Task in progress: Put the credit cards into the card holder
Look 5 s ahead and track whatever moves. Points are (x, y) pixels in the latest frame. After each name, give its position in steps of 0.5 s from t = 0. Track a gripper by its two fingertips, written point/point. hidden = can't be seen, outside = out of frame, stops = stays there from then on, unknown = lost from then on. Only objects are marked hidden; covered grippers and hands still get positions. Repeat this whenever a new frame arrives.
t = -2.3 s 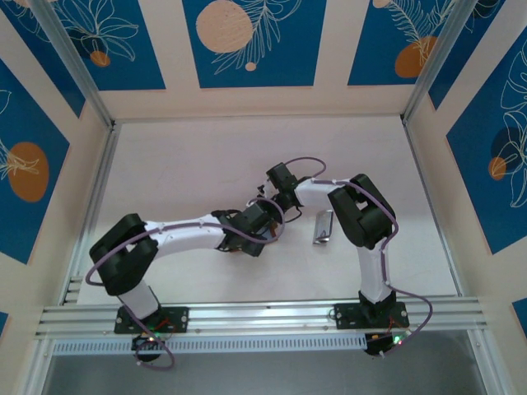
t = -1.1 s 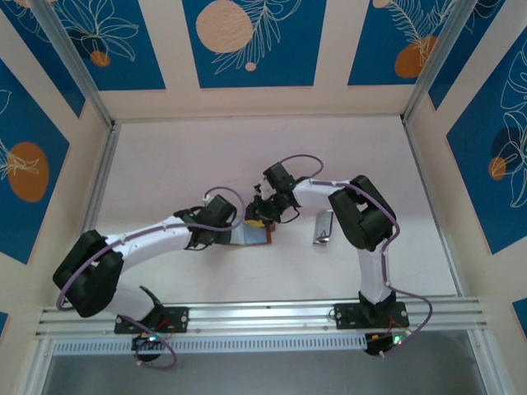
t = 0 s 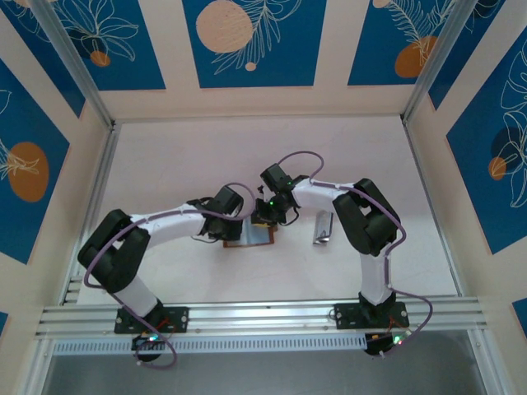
robot's right gripper: (255, 224)/(259, 224) (267, 219)/(272, 219) (333, 214)/(340, 218) (333, 219)/(337, 223) (332, 220)/(335, 222) (334, 221)/(334, 222) (334, 222)/(336, 224) (332, 222)/(333, 224) (331, 216)/(334, 218) (326, 212)/(330, 214) (326, 210)/(332, 211)

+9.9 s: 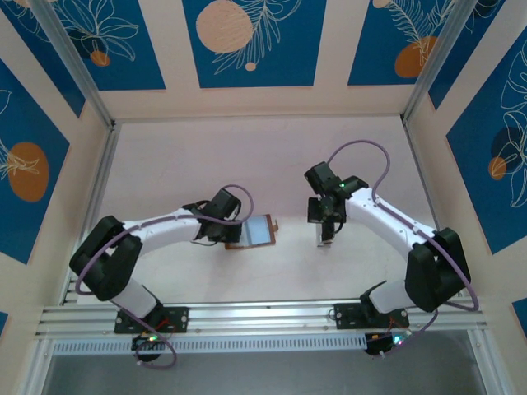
white patterned credit card: (319, 227) (279, 222) (261, 225) (256, 224) (253, 225) (249, 227) (248, 231) (247, 235) (244, 235) (238, 235) (237, 236)
robot's left gripper: (236, 235)/(237, 235) (235, 231)/(236, 231) (232, 237)/(232, 237) (231, 237)/(231, 237) (231, 238)/(231, 238) (231, 238)/(231, 238) (230, 238)/(230, 238) (230, 237)/(230, 237) (230, 237)/(230, 237) (227, 238)/(227, 238) (218, 236)/(218, 236)
robot's right gripper: (320, 217)/(321, 217) (282, 213)/(282, 213) (260, 216)/(261, 216) (253, 213)/(254, 213) (252, 215)/(252, 215) (251, 218)/(251, 218) (251, 222)/(251, 222) (252, 228)/(252, 228) (246, 228)/(247, 228) (239, 227)/(239, 227) (239, 229)/(239, 229)

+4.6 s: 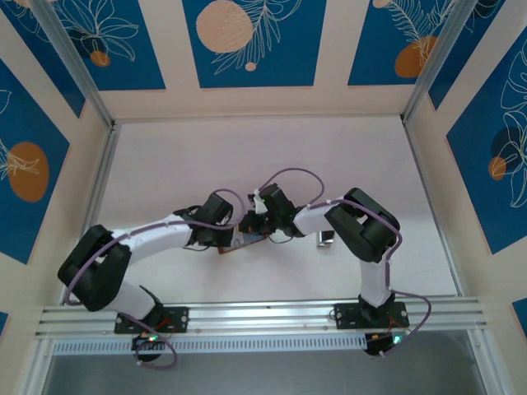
robot's right gripper: (238, 228)/(238, 228) (240, 229)/(240, 229) (237, 230)/(239, 231) (234, 231)/(242, 231) (249, 234)/(252, 234) (248, 234)/(248, 234) (243, 235)/(243, 235) (243, 234)/(244, 234) (258, 219)/(259, 219) (256, 224)/(256, 224) (241, 229)/(241, 229)

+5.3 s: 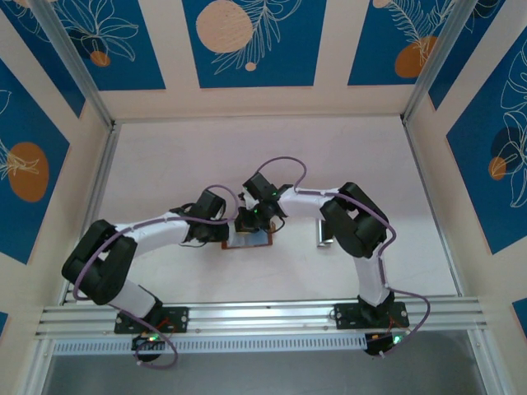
brown leather card holder: (247, 233) (244, 230) (244, 230) (245, 230) (248, 229) (251, 228) (255, 228) (259, 229) (263, 231) (268, 234) (270, 235)
robot's left gripper: (223, 234)/(225, 234) (219, 238)/(232, 240) (218, 238)/(229, 241) (222, 239)/(225, 240) (225, 231)/(228, 232) (225, 227)/(228, 228) (223, 220)/(226, 221) (240, 208)/(243, 209) (258, 221)/(261, 222) (256, 227)/(258, 228) (256, 227)/(259, 228)
robot's right gripper: (237, 231)/(238, 231) (234, 227)/(235, 227) (234, 228)/(235, 228) (235, 228)/(236, 228) (237, 220)/(240, 221) (249, 219)/(252, 219) (257, 243)/(259, 243) (270, 241)/(272, 240) (282, 244)/(285, 244) (285, 243)/(289, 243) (314, 204)/(318, 205)

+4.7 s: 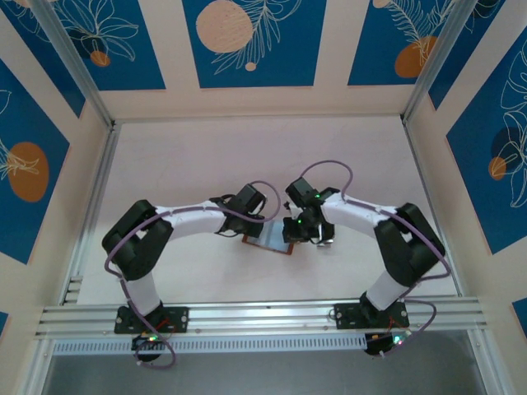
robot's right gripper: (287, 241)/(290, 240) (331, 207)/(337, 210) (332, 217)/(336, 220) (333, 217)/(336, 219) (333, 218)/(335, 220) (334, 221)/(334, 221) (339, 221)/(339, 221) stops

